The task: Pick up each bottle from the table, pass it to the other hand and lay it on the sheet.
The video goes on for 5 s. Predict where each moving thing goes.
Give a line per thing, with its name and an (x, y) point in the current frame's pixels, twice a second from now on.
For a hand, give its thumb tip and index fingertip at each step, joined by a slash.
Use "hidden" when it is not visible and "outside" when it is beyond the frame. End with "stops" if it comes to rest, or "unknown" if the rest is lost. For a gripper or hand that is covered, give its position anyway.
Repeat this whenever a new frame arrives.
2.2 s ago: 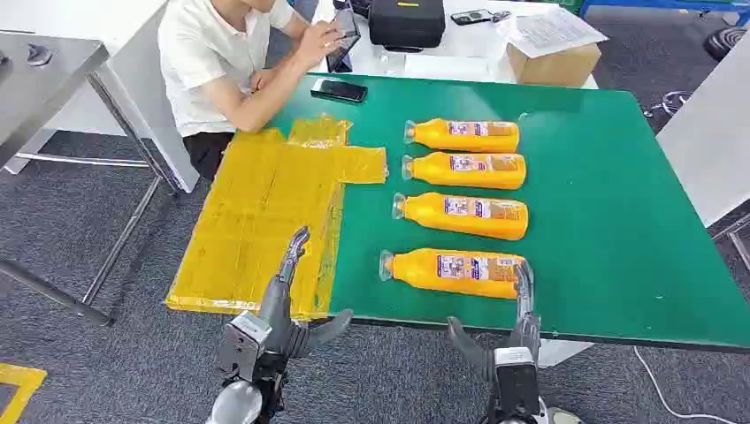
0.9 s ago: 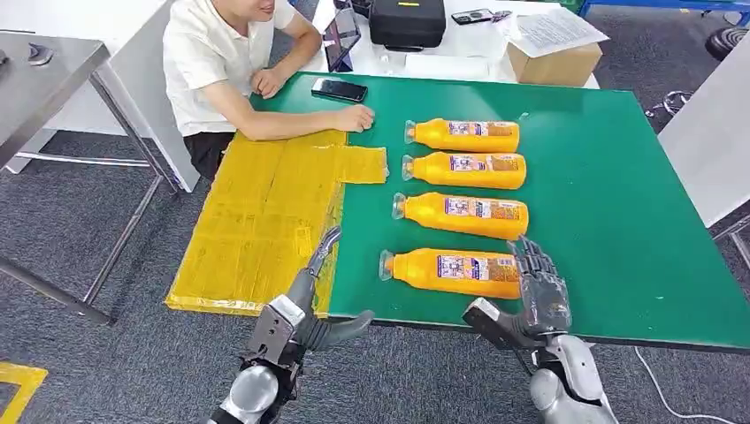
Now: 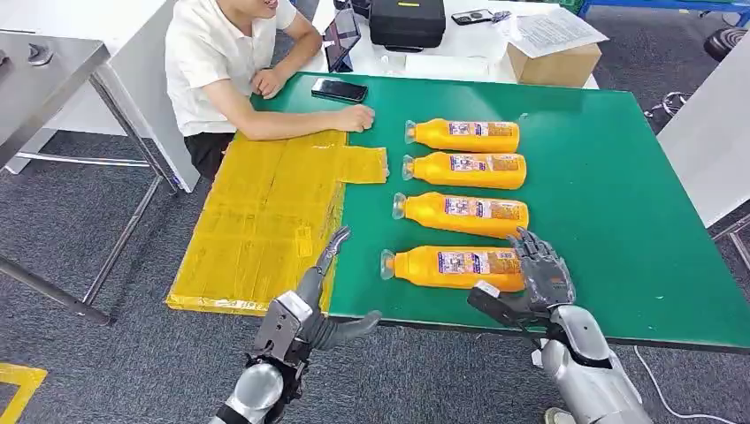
orange detergent bottle: (458, 268) (458, 268) (458, 261) (457, 255) (450, 255) (421, 253) (382, 254) (340, 262) (333, 266) (322, 261) (302, 243)
left robot hand: (380, 314)/(348, 228) (382, 316)/(353, 230) (383, 314)/(353, 228) (384, 312)/(353, 226) (380, 306)/(345, 222) (364, 299)/(330, 225) (356, 298)/(325, 230) (355, 298)/(329, 232) (354, 295)/(323, 233) (345, 277)/(305, 231) (321, 259)/(302, 214)
right robot hand: (480, 293)/(511, 235) (475, 289)/(500, 235) (476, 287)/(496, 237) (478, 285)/(493, 238) (476, 294)/(483, 247) (440, 301)/(456, 249) (396, 308)/(415, 249) (355, 317)/(371, 253) (342, 323)/(359, 262) (331, 342)/(351, 263) (401, 306)/(459, 241)

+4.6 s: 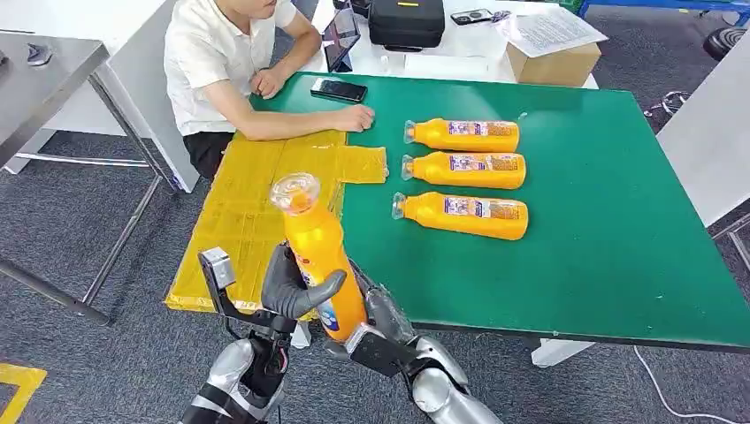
orange detergent bottle: (320, 260) (297, 239) (280, 227) (284, 246) (284, 248) (284, 250) (282, 254) (280, 250) (281, 193) (292, 131) (300, 121)
orange detergent bottle: (464, 216) (464, 216) (464, 216) (468, 221) (483, 245) (487, 259) (490, 267) stops
left robot hand: (343, 273)/(301, 231) (315, 256)/(302, 210) (294, 249)/(304, 198) (298, 274)/(312, 215) (303, 275)/(310, 210) (316, 271)/(320, 205) (355, 295)/(357, 216) (398, 340)/(397, 238) (396, 337)/(383, 238) (400, 324)/(376, 232) (400, 320)/(374, 228)
right robot hand: (329, 347)/(349, 262) (418, 295)/(487, 235) (486, 255)/(591, 213) (469, 259)/(568, 216) (463, 265)/(555, 222) (461, 267)/(552, 222) (462, 273)/(549, 227) (480, 294)/(543, 243) (511, 316)/(543, 259) (526, 307)/(545, 249) (524, 298)/(532, 240)
human hand on the left: (366, 111)/(373, 119) (366, 111)/(373, 119) (367, 111)/(376, 119) (384, 134)/(393, 141) (419, 216)/(427, 231) (411, 180)/(420, 192) (366, 177)/(366, 192) (295, 210)/(285, 234) (279, 175)/(273, 197) (290, 113)/(283, 132) (317, 145)/(318, 156)

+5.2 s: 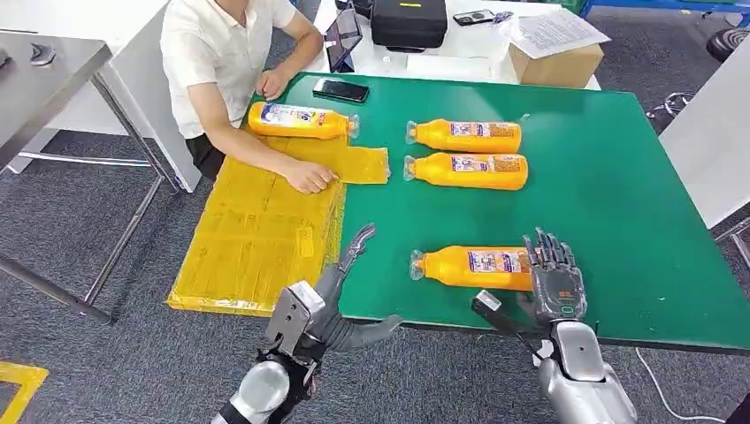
orange detergent bottle: (490, 267) (484, 258) (489, 254) (479, 251) (480, 244) (431, 250) (381, 257) (349, 251) (318, 245) (304, 241) (286, 232)
left robot hand: (400, 319)/(374, 226) (401, 315)/(376, 224) (402, 316)/(380, 223) (369, 288)/(330, 220) (356, 300)/(320, 241) (374, 300)/(334, 240) (391, 300)/(348, 239) (375, 282)/(330, 236) (359, 265)/(312, 233) (342, 256)/(294, 226) (319, 255)/(264, 217)
right robot hand: (520, 296)/(526, 238) (502, 285)/(523, 234) (506, 281)/(526, 234) (490, 289)/(511, 246) (470, 285)/(502, 245) (430, 296)/(452, 248) (390, 307)/(403, 251) (366, 305)/(378, 249) (342, 303)/(353, 247) (325, 326)/(346, 247) (357, 348)/(386, 274)
human hand on the left: (330, 173)/(335, 179) (326, 175)/(332, 182) (330, 177)/(335, 183) (325, 176)/(330, 182) (326, 172)/(332, 178) (326, 172)/(332, 178) (326, 172)/(332, 178) (333, 165)/(335, 173) (341, 157)/(337, 169) (369, 150)/(378, 164) (425, 172)/(417, 184)

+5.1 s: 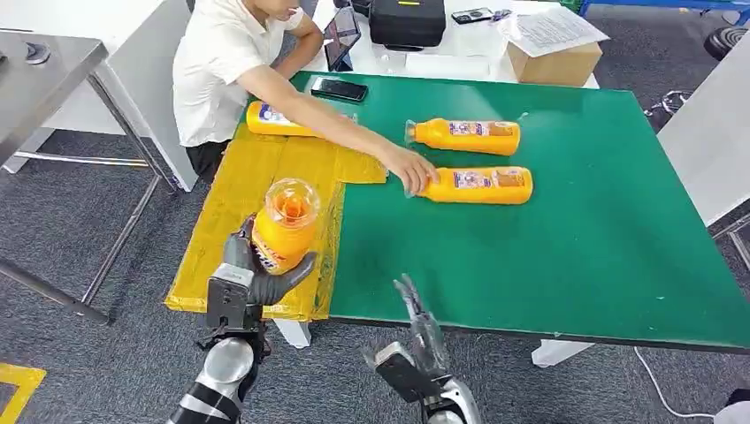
orange detergent bottle: (282, 230) (281, 242) (279, 255) (281, 254) (283, 255) (285, 259) (286, 260) (283, 202) (288, 156) (293, 151) (293, 151)
orange detergent bottle: (472, 185) (474, 222) (476, 259) stops
left robot hand: (314, 255)/(258, 216) (304, 264)/(275, 223) (293, 272)/(293, 230) (293, 272)/(295, 226) (308, 279)/(313, 224) (334, 291)/(341, 222) (361, 286)/(343, 203) (383, 292)/(340, 198) (401, 311)/(359, 212) (414, 318)/(377, 216) (419, 317)/(383, 214)
right robot hand: (366, 353)/(396, 281) (420, 320)/(476, 268) (473, 288)/(555, 254) (471, 290)/(552, 254) (468, 293)/(548, 256) (465, 296)/(542, 260) (463, 301)/(539, 263) (488, 311)/(534, 262) (521, 307)/(544, 249) (525, 295)/(541, 235) (511, 290)/(523, 229)
human hand on the left: (437, 178)/(425, 190) (421, 164)/(418, 176) (405, 150)/(411, 163) (254, 138)/(254, 150) (193, 133)/(191, 144) (192, 132)/(191, 142) (231, 194)/(211, 220) (257, 178)/(232, 206) (245, 130)/(237, 149) (242, 163)/(240, 178) (247, 189)/(243, 204)
human hand on the right: (260, 76)/(257, 91) (261, 76)/(258, 91) (262, 76)/(259, 91) (262, 75)/(259, 91) (262, 75)/(259, 90) (262, 75)/(259, 90) (261, 76)/(258, 92) (259, 77)/(256, 93) (260, 77)/(256, 92) (264, 63)/(259, 78) (277, 38)/(274, 50)

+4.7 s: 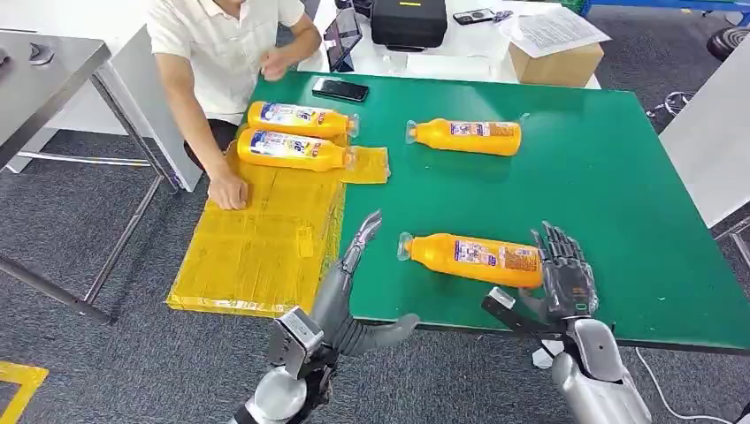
orange detergent bottle: (476, 259) (476, 259) (476, 259) (476, 250) (479, 245) (464, 247) (432, 249) (397, 251) (362, 253) (345, 253) (298, 236)
orange detergent bottle: (465, 136) (465, 136) (465, 136) (465, 136) (465, 136) (465, 136) (469, 158) (476, 196) (483, 233) (480, 256) (476, 259)
left robot hand: (417, 317)/(381, 214) (420, 316)/(385, 213) (422, 315)/(388, 212) (422, 314)/(388, 212) (413, 309)/(380, 211) (395, 308)/(365, 233) (386, 301)/(354, 243) (382, 287)/(345, 237) (378, 273)/(337, 231) (371, 262)/(327, 225) (326, 248)/(286, 206)
right robot hand: (520, 290)/(534, 231) (504, 289)/(515, 228) (490, 288)/(500, 226) (490, 279)/(504, 230) (495, 278)/(512, 235) (479, 288)/(495, 243) (445, 297)/(463, 249) (408, 304)/(429, 253) (372, 311)/(395, 257) (352, 317)/(375, 250) (386, 319)/(420, 242)
human hand on the left: (245, 189)/(243, 204) (248, 190)/(244, 204) (250, 191)/(245, 204) (252, 193)/(247, 207) (255, 196)/(251, 209) (266, 178)/(262, 191) (304, 180)/(299, 193) (359, 206)/(350, 219) (413, 231)/(401, 244) (428, 239)/(418, 254) (373, 151)/(374, 160)
human hand on the right: (266, 55)/(261, 69) (284, 26)/(283, 37) (298, 3)/(300, 9) (300, 3)/(300, 10) (291, 5)/(288, 5) (281, 6)/(276, 0) (289, 5)/(287, 0) (305, 5)/(311, 1) (321, 4)/(334, 2) (325, 4)/(342, 1) (316, 1)/(330, 0)

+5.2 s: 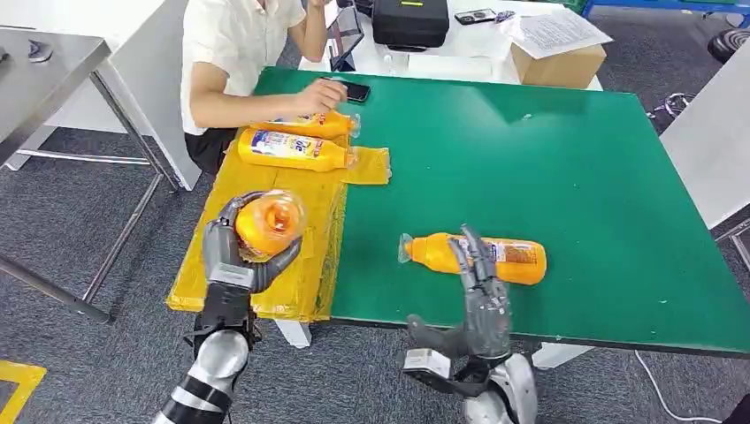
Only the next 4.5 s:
orange detergent bottle: (268, 225) (257, 230) (296, 249) (305, 254) (304, 252) (304, 246) (304, 240) (301, 227) (294, 203) (287, 178)
left robot hand: (299, 240)/(261, 194) (292, 249)/(291, 198) (318, 274)/(331, 219) (331, 281)/(339, 215) (337, 275)/(329, 208) (328, 266)/(292, 196) (319, 257)/(255, 183) (316, 251)/(238, 174) (324, 249)/(248, 169) (332, 246)/(259, 165)
right robot hand: (411, 319)/(452, 240) (476, 302)/(537, 232) (445, 282)/(495, 223) (428, 289)/(463, 229) (439, 297)/(466, 236) (465, 301)/(486, 240) (491, 305)/(506, 244) (504, 303)/(515, 243) (499, 293)/(506, 237) (493, 283)/(497, 230)
human hand on the left: (340, 93)/(346, 97) (197, 200)/(186, 211) (210, 208)/(197, 224) (210, 210)/(197, 224) (220, 209)/(208, 226) (246, 209)/(236, 229) (272, 208)/(264, 231) (275, 206)/(269, 231) (244, 201)/(237, 225) (212, 196)/(206, 219)
human hand on the right: (312, 0)/(322, 0) (294, 1)/(298, 0) (290, 6)/(287, 0) (284, 8)/(279, 1) (282, 8)/(277, 1) (280, 8)/(276, 1) (279, 8)/(274, 1) (279, 9)/(274, 3) (282, 9)/(277, 8) (284, 10)/(281, 13)

